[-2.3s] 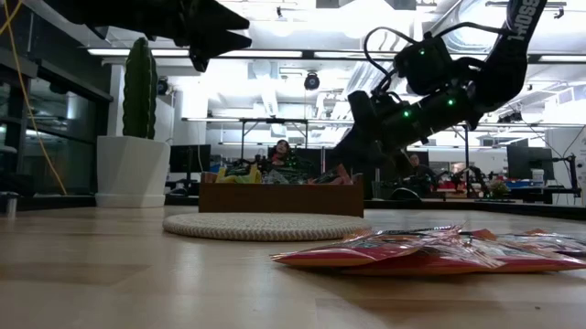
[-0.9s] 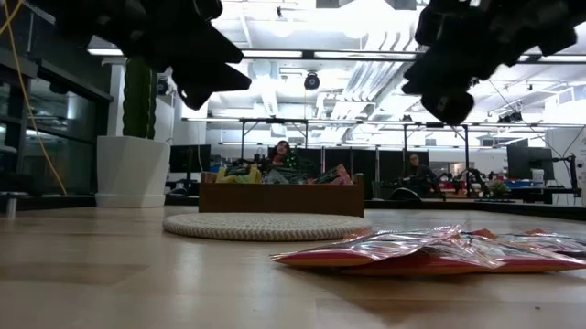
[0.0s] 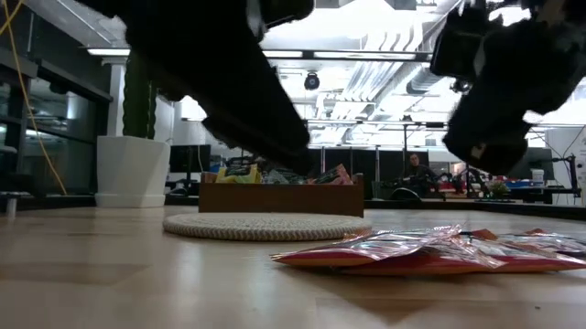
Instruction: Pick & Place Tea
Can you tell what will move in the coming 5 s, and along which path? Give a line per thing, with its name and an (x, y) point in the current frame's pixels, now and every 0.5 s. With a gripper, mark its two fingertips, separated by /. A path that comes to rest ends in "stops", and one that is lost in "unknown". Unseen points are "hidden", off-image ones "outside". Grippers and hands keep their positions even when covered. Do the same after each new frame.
red tea packet: (368, 249) (368, 249) (368, 249) (439, 253) (443, 253) (443, 253) (453, 252) (478, 249) (483, 247) (450, 176) (408, 88)
red tea packet: (465, 253) (465, 253) (465, 253) (485, 249) (487, 249) (489, 253) (495, 255) (502, 256) (504, 256) (502, 255) (499, 255)
robot's left gripper: (310, 170)/(305, 147) (286, 201)/(285, 201) (295, 234)/(295, 234) outside outside outside outside outside outside (331, 293)/(331, 293) (231, 192)/(220, 191)
robot's right gripper: (452, 134)/(447, 148) (423, 74)/(421, 91) (409, 89)/(410, 106) (461, 124)/(464, 144) (490, 114)/(505, 172) (463, 190)/(487, 245) (485, 195)/(506, 251) (500, 213)/(508, 234) (501, 223)/(501, 223) (488, 208)/(488, 208) (444, 119)/(444, 119)

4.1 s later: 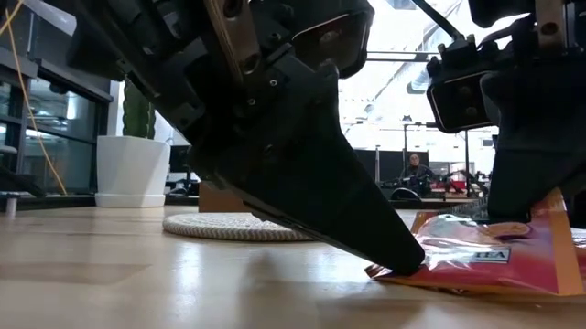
red tea packet: (483, 247) (442, 159) (400, 71) (369, 9) (367, 69) (346, 127) (332, 148) (332, 162) (329, 169) (329, 175) (329, 181)
robot's left gripper: outside (309, 278)/(309, 279) (233, 158)/(219, 154) (241, 127)/(232, 123) (251, 80)/(252, 72) (232, 43)/(229, 27) (220, 28)/(213, 9) (220, 26)/(212, 7) (219, 25)/(210, 5) (219, 25)/(210, 5) (220, 17)/outside
robot's right gripper: (500, 221)/(500, 221) (491, 209)/(491, 209) (430, 86)/(430, 86) outside (380, 50)/(380, 50) (361, 131)/(361, 131) (337, 130)/(337, 130) (338, 149)/(338, 149) (341, 161)/(341, 161) (336, 159)/(336, 159) (339, 177)/(339, 177)

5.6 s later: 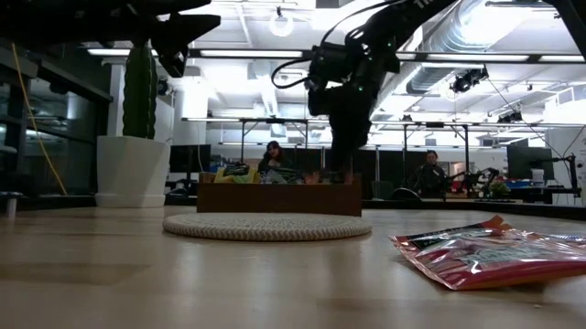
robot's left gripper: (220, 17)/outside (220, 19)/outside (215, 33)/(204, 13) (203, 83)/(184, 64) (257, 89)/(244, 65) (331, 106)/(328, 76) (356, 155)/(365, 130) (350, 163)/(361, 140) (349, 164)/(361, 138) (344, 164)/(359, 131) (365, 203)/(384, 173)
robot's right gripper: (333, 167)/(334, 170) (334, 147)/(336, 153) (381, 124)/(381, 136) (387, 68)/(394, 94) (441, 74)/(441, 81) (565, 102)/(565, 103) outside (583, 192)/(583, 193) outside outside outside

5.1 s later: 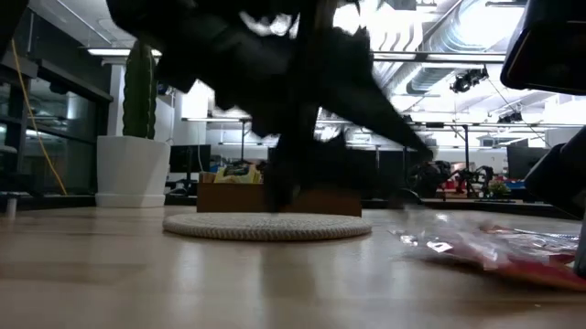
red tea packet: (491, 249) (488, 246) (485, 243) (485, 243) (488, 247) (485, 247) (447, 207) (408, 167) (383, 101) (342, 77) (331, 76)
robot's left gripper: (404, 201)/(427, 164) (387, 244)/(429, 187) (395, 236)/(439, 173) (399, 240)/(434, 194) (410, 227)/(418, 216) (413, 225)/(413, 225) (413, 225)/(413, 225) (391, 127)/(391, 127) (343, 91)/(343, 91) (321, 59)/(321, 59) (313, 64)/(313, 64)
robot's right gripper: outside outside outside outside outside outside outside/(582, 168) (519, 10)/(500, 49) outside outside/(356, 23) outside/(355, 20)

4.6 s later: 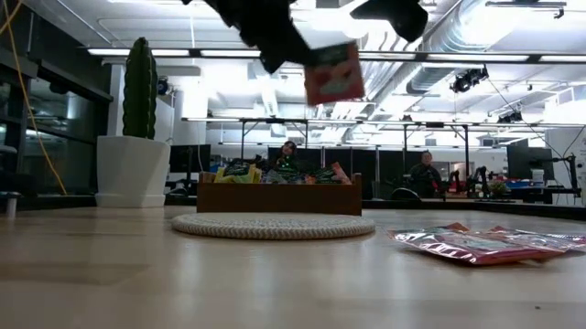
red tea packet: (332, 74) (331, 77) (331, 78) (331, 79) (331, 79) (336, 85) (332, 123) (331, 144) (330, 160) (329, 174) (328, 189)
robot's left gripper: (313, 63)/(313, 63) (313, 64)/(313, 64) (313, 68)/(313, 68) (314, 67)/(314, 67) (314, 66)/(314, 66) (309, 79)/(305, 73) (278, 111)/(272, 105) (250, 109)/(238, 96) (238, 77)/(225, 62) (237, 75)/(224, 59) (235, 75)/(222, 58)
robot's right gripper: outside/(350, 17) (351, 5)/(353, 26) (333, 40)/(336, 58) (334, 59)/(337, 70) (335, 65)/(335, 65) (341, 72)/(341, 72) (335, 106)/(335, 106) (336, 128)/(336, 128) (332, 158)/(332, 158) (332, 161)/(333, 162) (331, 146)/(337, 155)

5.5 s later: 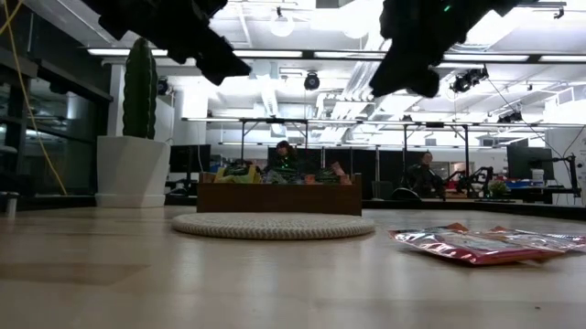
red tea packet: (476, 244) (476, 244) (476, 244) (476, 244) (475, 243) (470, 242) (463, 242) (452, 241) (426, 239) (410, 235) (410, 234)
robot's left gripper: (248, 70)/(231, 51) (295, 92)/(283, 63) (348, 99)/(349, 63) (380, 127)/(391, 89) (370, 154)/(383, 121) (350, 202)/(374, 163) (366, 222)/(401, 177) (358, 226)/(396, 187) (358, 242)/(399, 205) (369, 233)/(393, 211) (379, 223)/(379, 223)
robot's right gripper: (368, 90)/(371, 98) (409, 70)/(409, 70) (460, 153)/(460, 153) (539, 208)/(539, 208) (557, 269)/(557, 269) (551, 281)/(551, 281) (540, 277)/(540, 277) (513, 267)/(513, 267) (471, 254)/(471, 254) (464, 254)/(464, 254) (465, 251)/(465, 251)

